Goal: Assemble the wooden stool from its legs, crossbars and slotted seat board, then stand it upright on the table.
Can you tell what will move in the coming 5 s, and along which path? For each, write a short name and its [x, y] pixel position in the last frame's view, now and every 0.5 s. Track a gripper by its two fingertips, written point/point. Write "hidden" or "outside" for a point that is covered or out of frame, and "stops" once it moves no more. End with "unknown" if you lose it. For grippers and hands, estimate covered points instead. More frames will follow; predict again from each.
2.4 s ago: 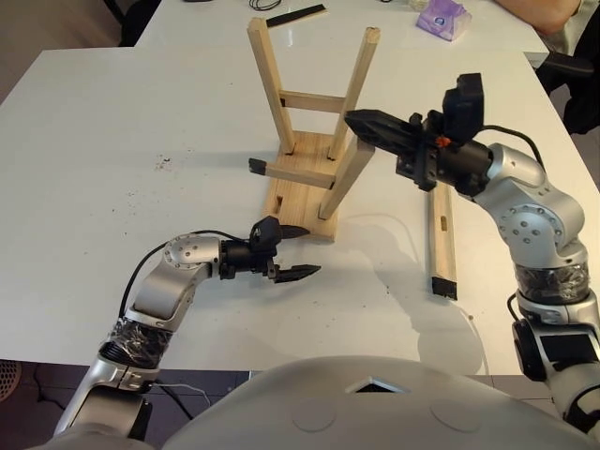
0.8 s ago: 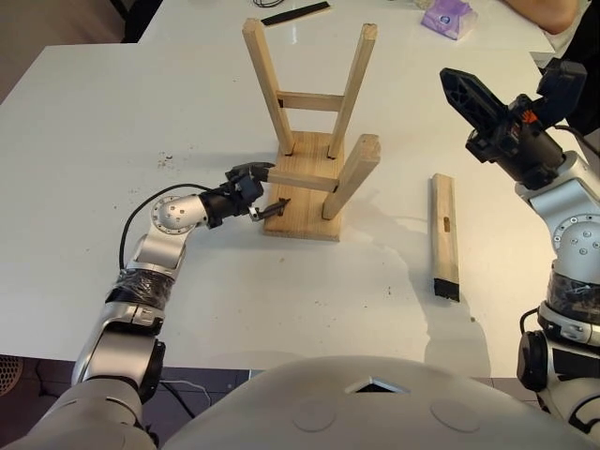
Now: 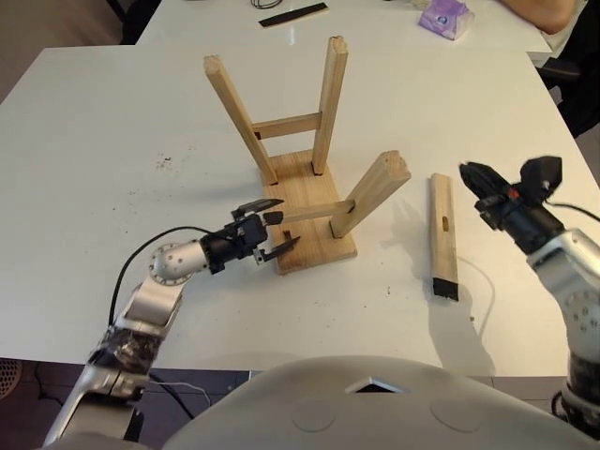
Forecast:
wooden leg with black tip: [445, 236] [446, 235] [447, 234] [448, 233] [487, 119] [496, 39] [411, 77] [366, 93] [347, 111] [328, 128] [309, 103]
left gripper: [284, 201]/[301, 236] [266, 206]/[286, 239] [247, 212]/[272, 242] [229, 217]/[257, 246] [269, 130]/[302, 172] [319, 60]/[354, 113] [369, 72]/[398, 131] [365, 101]/[394, 161] [373, 113]/[393, 167] [381, 125]/[391, 172] [368, 90]/[377, 140]
right gripper: [459, 166]/[467, 162] [452, 194]/[469, 192] [446, 223]/[471, 221] [439, 251]/[472, 250] [472, 152]/[506, 153] [488, 99]/[521, 87] [456, 189]/[478, 134] [446, 215]/[457, 158] [421, 219]/[433, 164] [396, 222]/[409, 171] [429, 196]/[416, 140]

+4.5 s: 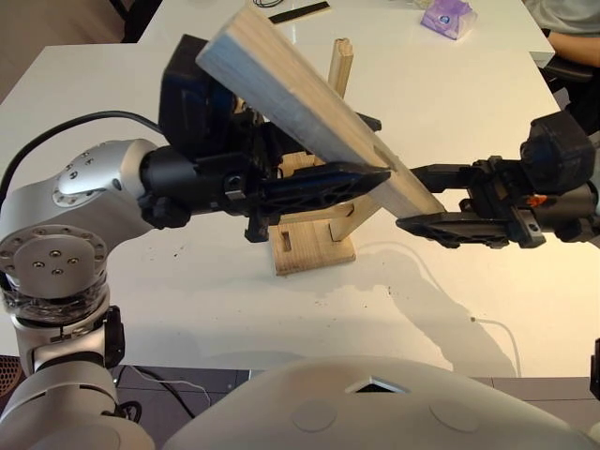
wooden stool: [307, 172] [307, 172] [307, 172] [307, 172] [307, 172] [307, 172] [307, 170] [310, 165] [323, 162] [333, 160] [335, 160]
wooden leg with black tip: [328, 128] [309, 103] [247, 17] [232, 148] [227, 223] [235, 220] [240, 215] [249, 204] [275, 198] [292, 197] [295, 197]
left gripper: [381, 125]/[391, 172] [368, 90]/[377, 140] outside outside [246, 210]/[253, 242] [252, 206]/[260, 236] [257, 203]/[264, 233] [264, 195]/[271, 222] [287, 189]/[295, 215] [302, 189]/[310, 215] [304, 189]/[313, 214]
right gripper: [396, 222]/[409, 171] [429, 196]/[416, 140] outside outside [488, 107]/[492, 79] [472, 122]/[477, 93] [457, 136]/[464, 105] [451, 138]/[457, 104] [398, 153]/[402, 102] [324, 128]/[343, 103] [302, 168]/[321, 152]

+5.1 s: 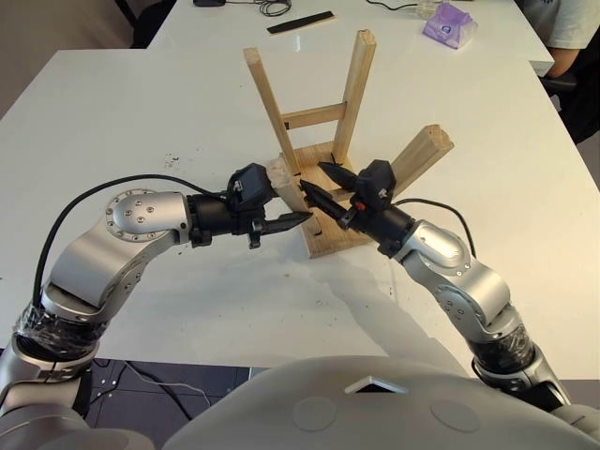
wooden stool: [336, 160] [335, 159] [335, 157] [334, 156] [331, 150] [324, 147] [318, 144] [311, 148] [302, 164] stops
wooden leg with black tip: [295, 197] [295, 195] [294, 192] [295, 190] [293, 184] [289, 180] [284, 177] [288, 187] [307, 215] [308, 217] [340, 217]
left gripper: [304, 188]/[313, 214] [303, 186]/[313, 211] [303, 184]/[312, 208] [305, 182]/[314, 206] [302, 176]/[312, 200] [297, 173]/[308, 197] [292, 169]/[304, 195] [293, 182]/[304, 213] [302, 219]/[313, 262] [305, 217]/[321, 260] [339, 206]/[357, 247]
right gripper: [300, 180]/[318, 164] [305, 168]/[324, 154] [310, 157]/[330, 144] [299, 111]/[319, 96] [497, 82]/[531, 72] [457, 83]/[488, 71] [417, 83]/[445, 69] [397, 103]/[421, 87] [408, 153]/[426, 135] [392, 234]/[401, 213] [385, 235]/[394, 213]

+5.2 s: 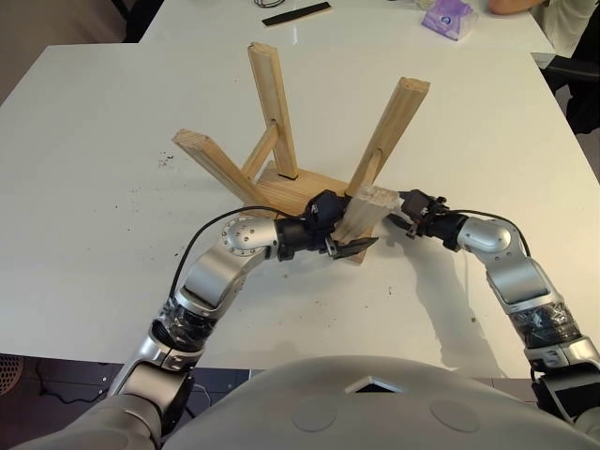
wooden stool: [302, 170] [292, 164] [295, 164] [301, 172] [335, 181] [317, 176] [334, 178] [333, 196] [339, 219] stops
wooden leg with black tip: [362, 217] [341, 203] [344, 204] [366, 204] [420, 195] [399, 160] [409, 147] [403, 160] [406, 187] stops
left gripper: [362, 200]/[379, 238] [296, 195]/[318, 227] [183, 189]/[210, 210] [217, 182]/[243, 210] [245, 219]/[269, 250] [231, 218]/[251, 248] [223, 207]/[244, 240] [223, 219]/[239, 256] [219, 219]/[234, 256] [221, 238]/[235, 270] [253, 252]/[266, 281]
right gripper: [385, 215]/[396, 192] [386, 211]/[398, 195] [392, 222]/[405, 205] [387, 224]/[399, 207] [406, 234]/[416, 216] [409, 238]/[419, 218] [418, 252]/[425, 227] [425, 265]/[427, 236] [428, 285]/[429, 256] [437, 271]/[443, 246] [410, 292]/[415, 260]

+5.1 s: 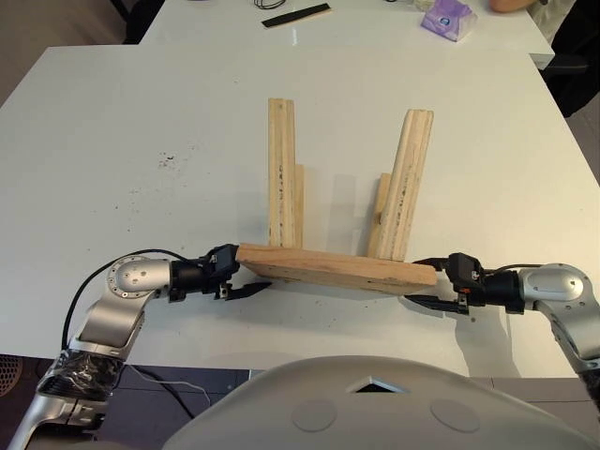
wooden stool: [341, 219] [338, 216] [340, 217] [342, 210] [346, 195] [350, 179] [371, 200] [416, 236] [426, 244] [424, 243] [418, 239]
wooden leg with black tip: [406, 187] [402, 184] [403, 182] [403, 173] [403, 150] [402, 127] [415, 123] [485, 197] [502, 216] [499, 214] [491, 211]
left gripper: [260, 255]/[272, 283] [263, 257]/[274, 279] [265, 262]/[275, 278] [267, 258]/[276, 274] [270, 250]/[279, 266] [273, 242]/[281, 258] [275, 233]/[276, 250] [282, 258]/[284, 271] [277, 274]/[283, 294] [267, 292]/[271, 314] [262, 300]/[266, 323]
right gripper: [404, 296]/[410, 262] [392, 298]/[401, 262] [389, 298]/[399, 261] [397, 285]/[407, 257] [404, 267]/[415, 249] [412, 248]/[424, 240] [464, 248]/[453, 231] [468, 220]/[461, 202] [476, 333]/[473, 295] [449, 372]/[455, 330] [409, 365]/[426, 323]

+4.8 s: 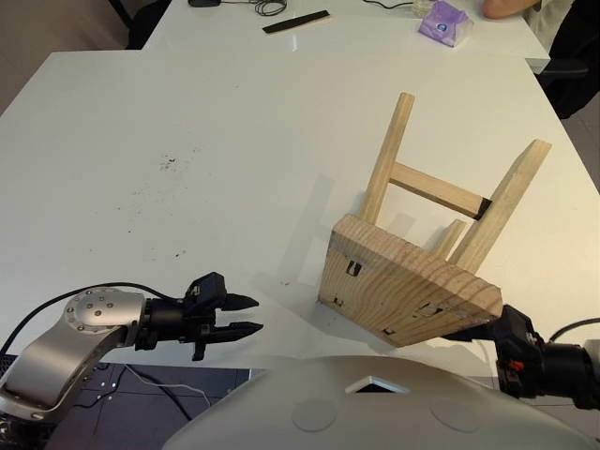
wooden stool: [423, 242] [410, 233] [398, 223] [358, 162] [352, 84] [395, 84] [381, 99] [392, 116] stops
wooden leg with black tip: [497, 213] [483, 208] [470, 191] [424, 125] [414, 69] [455, 101] [437, 119] [447, 141] [448, 139] [446, 136] [444, 134]
left gripper: [260, 304]/[263, 326] [266, 295]/[271, 317] [268, 292]/[274, 312] [274, 289]/[280, 310] [280, 282]/[286, 301] [283, 273]/[289, 291] [275, 259]/[283, 275] [264, 242]/[274, 255] [261, 231]/[274, 242] [245, 215]/[259, 223] [228, 200]/[245, 203]
right gripper: [427, 380]/[439, 337] [382, 343]/[408, 303] [371, 313]/[394, 292] [339, 223]/[360, 217] [347, 85]/[362, 93] [406, 48]/[413, 65] [392, 67]/[394, 85] [421, 74]/[406, 110] [444, 66]/[420, 120] [440, 111]/[441, 143] [435, 157]/[460, 165]

